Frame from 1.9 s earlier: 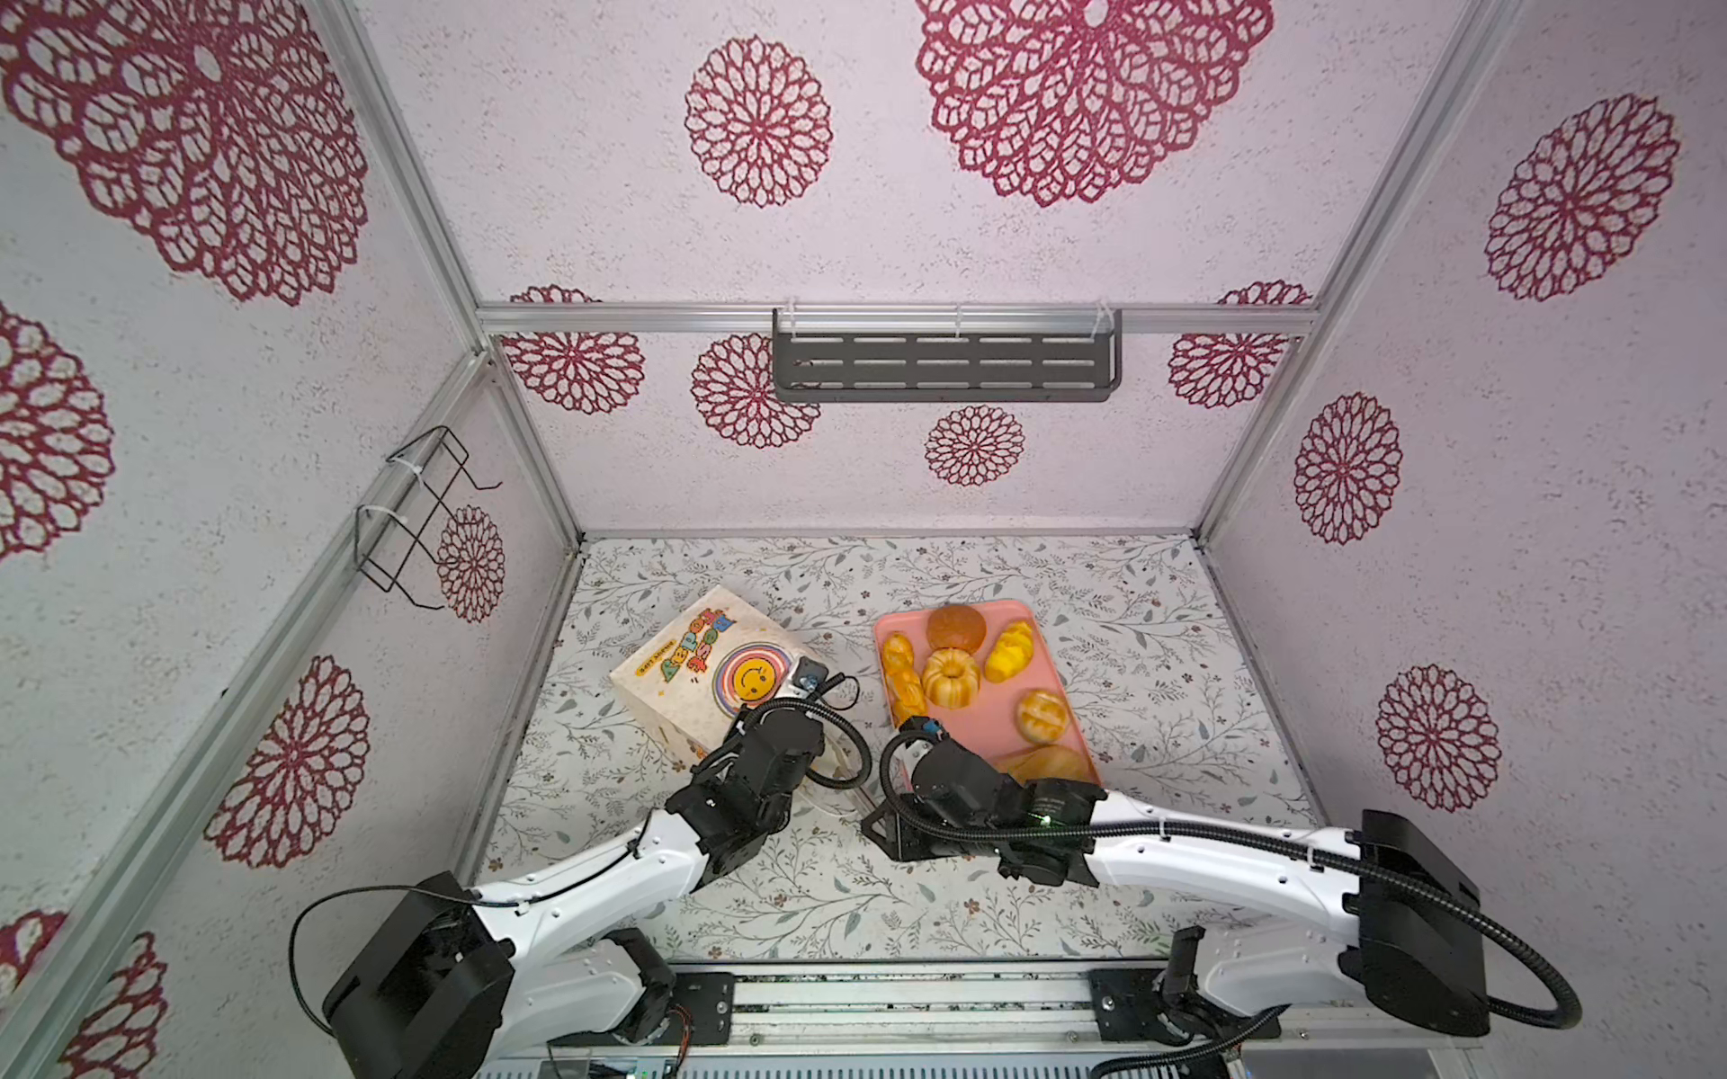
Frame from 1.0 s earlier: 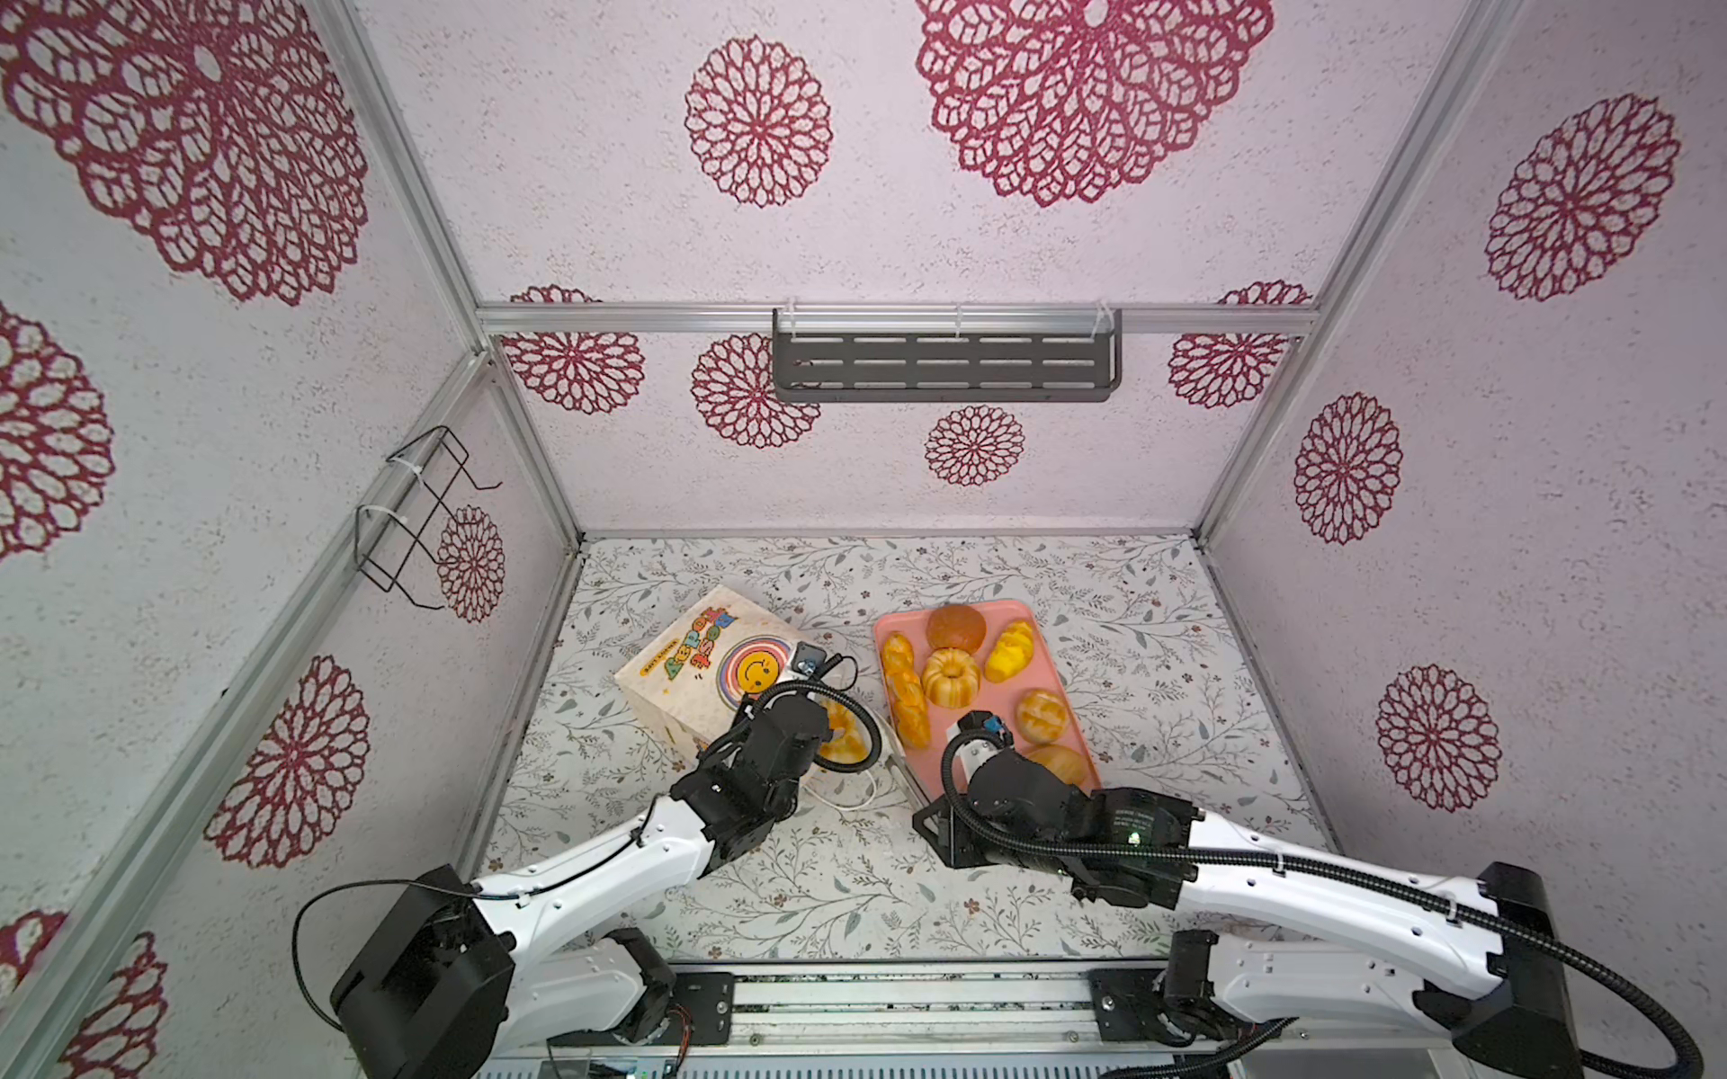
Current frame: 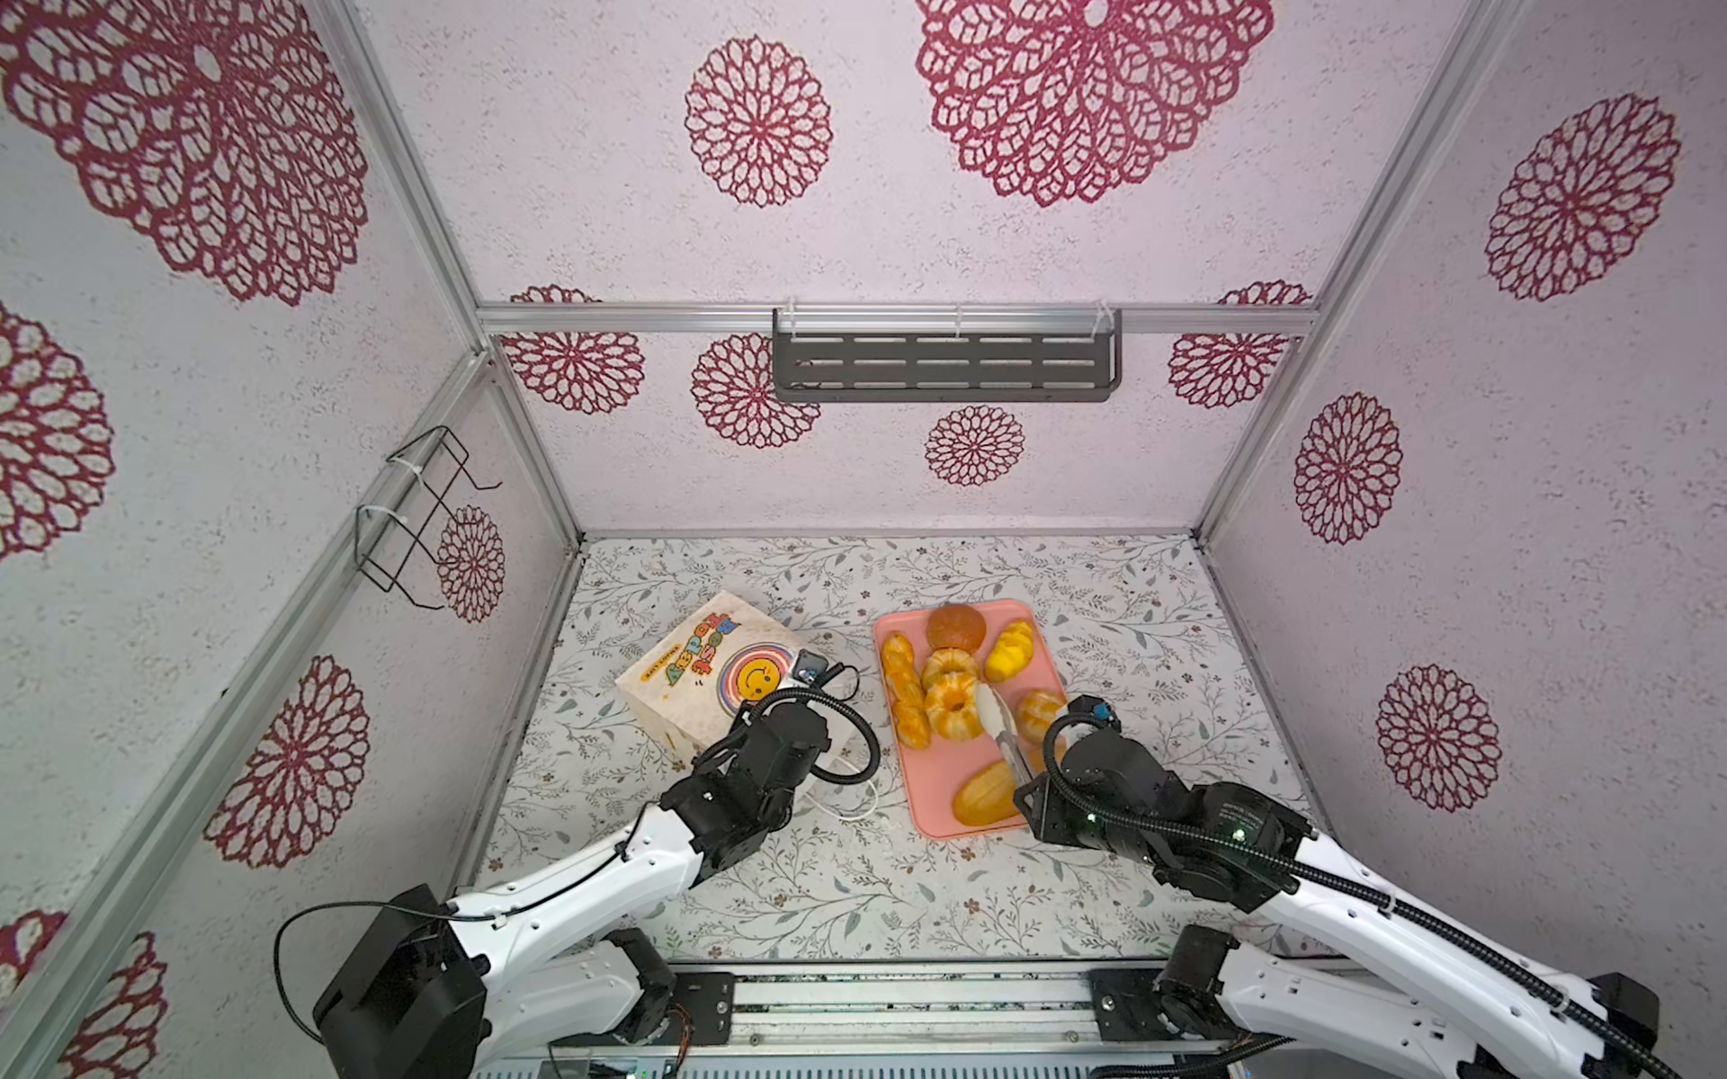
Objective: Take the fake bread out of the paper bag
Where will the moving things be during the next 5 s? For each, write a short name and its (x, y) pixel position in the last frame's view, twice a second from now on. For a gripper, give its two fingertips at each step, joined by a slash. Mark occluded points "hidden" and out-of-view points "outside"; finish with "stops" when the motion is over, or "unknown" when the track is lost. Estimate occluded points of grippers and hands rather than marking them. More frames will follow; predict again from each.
white printed paper bag: (721, 682) (718, 684) (716, 685) (713, 686) (720, 694) (745, 711) (757, 709) (764, 685) (804, 654) (773, 639) (791, 647)
white-tipped metal tongs: (1001, 739) (1006, 749) (1012, 760) (1017, 762) (1021, 749) (1024, 734) (1014, 727) (1020, 714) (1054, 697) (1089, 702) (1085, 726)
robot's left gripper: (786, 690)/(786, 690) (783, 698)/(783, 698) (782, 698)/(782, 698) (781, 699)/(781, 699) (772, 702)/(772, 702) (773, 729)/(773, 729) (789, 746)/(789, 746) (786, 728)/(786, 728) (758, 628)/(758, 628) (723, 591)/(723, 591) (730, 603)/(730, 603)
robot's right gripper: (1016, 799)/(1034, 802) (1021, 825)/(1038, 828) (1029, 820)/(1046, 823) (1029, 808)/(1048, 812) (1040, 813)/(1064, 816) (1041, 789)/(1063, 788) (1025, 790)/(1046, 789) (1027, 768)/(1047, 768) (1057, 765)/(1079, 766) (1091, 767)/(1113, 772) (1086, 790)/(1106, 796)

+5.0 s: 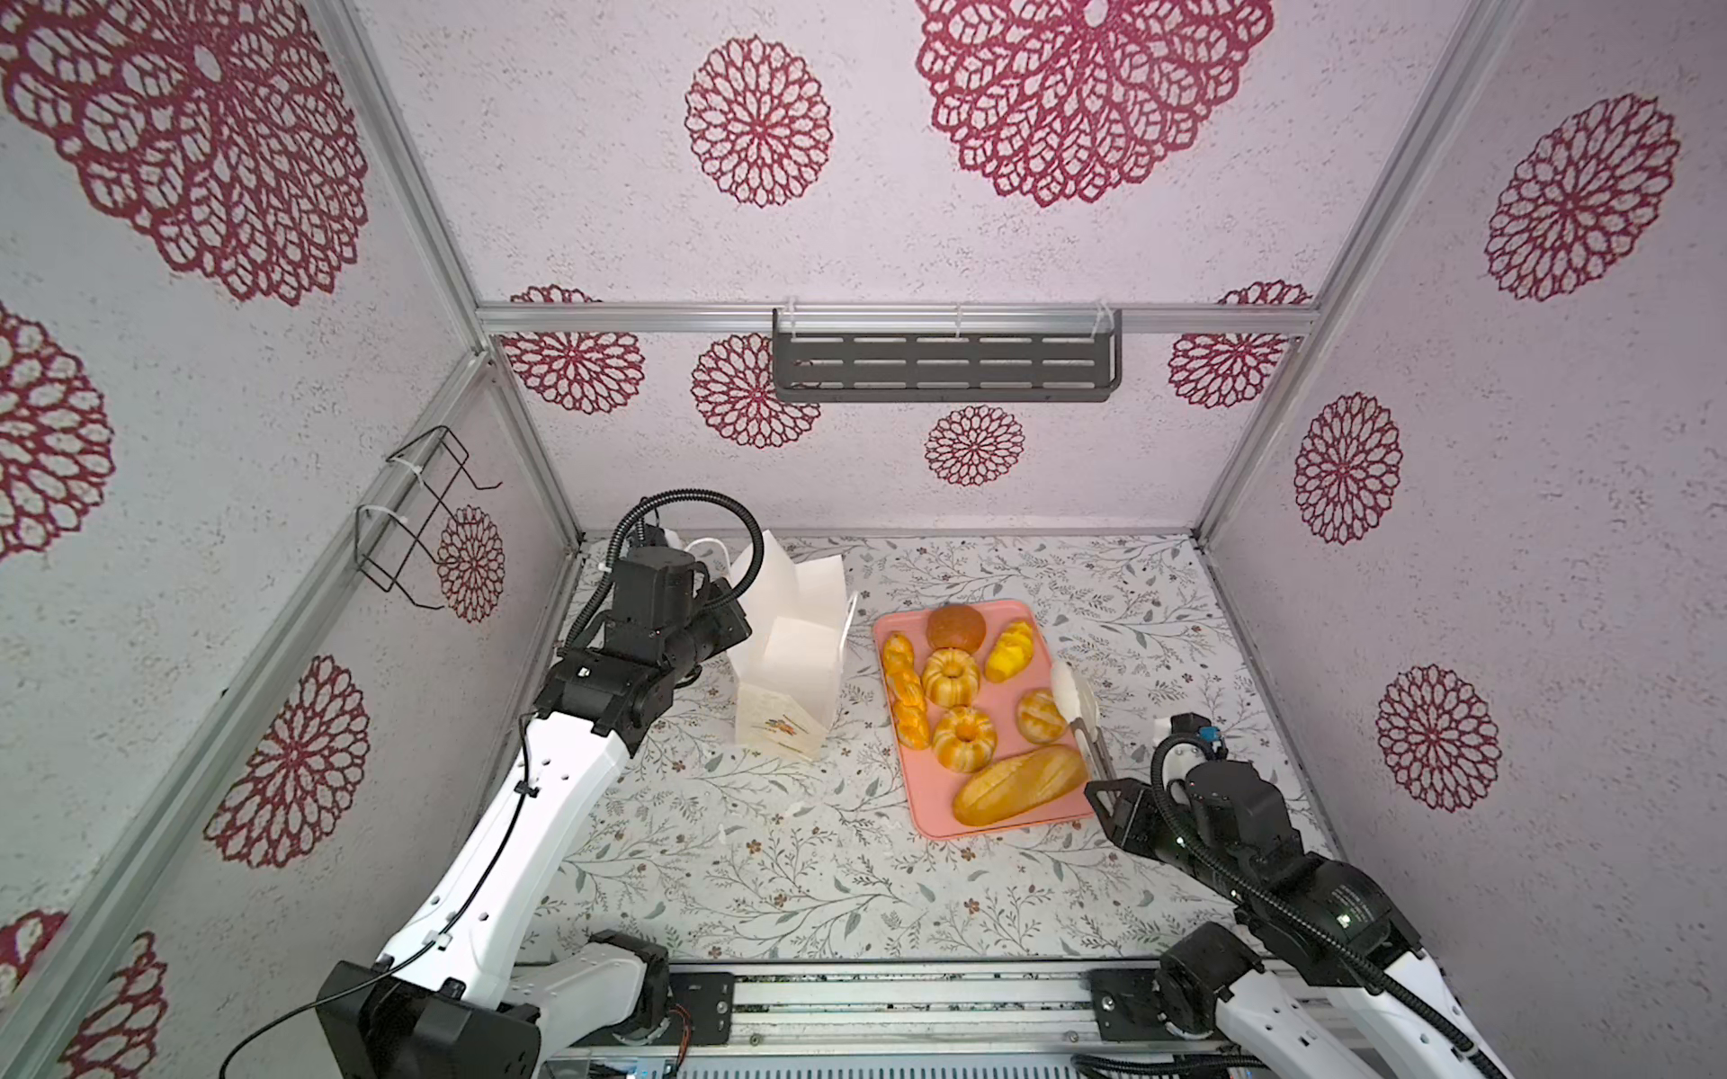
white-tipped metal tongs: (1085, 726) (1077, 731) (1077, 734) (1048, 674) hidden hidden (1090, 631) stops
robot's left gripper: (729, 602)/(729, 602) (737, 600)/(737, 600) (710, 610)/(763, 579) (639, 617)/(708, 596) (576, 681)/(653, 661) (582, 731)/(658, 716) (584, 734)/(660, 718) (552, 701)/(632, 675) (563, 723)/(636, 692) (570, 719)/(633, 688) (596, 678)/(659, 662)
robot's right gripper: (1086, 790)/(1106, 796) (1082, 792)/(1102, 798) (1081, 794)/(1101, 801) (1052, 753)/(1072, 757) (1112, 619)/(1133, 623) (1103, 647)/(1128, 648) (1099, 593)/(1162, 591) (1137, 615)/(1212, 620) (1110, 703)/(1179, 710) (1105, 680)/(1172, 683) (1102, 682)/(1169, 685)

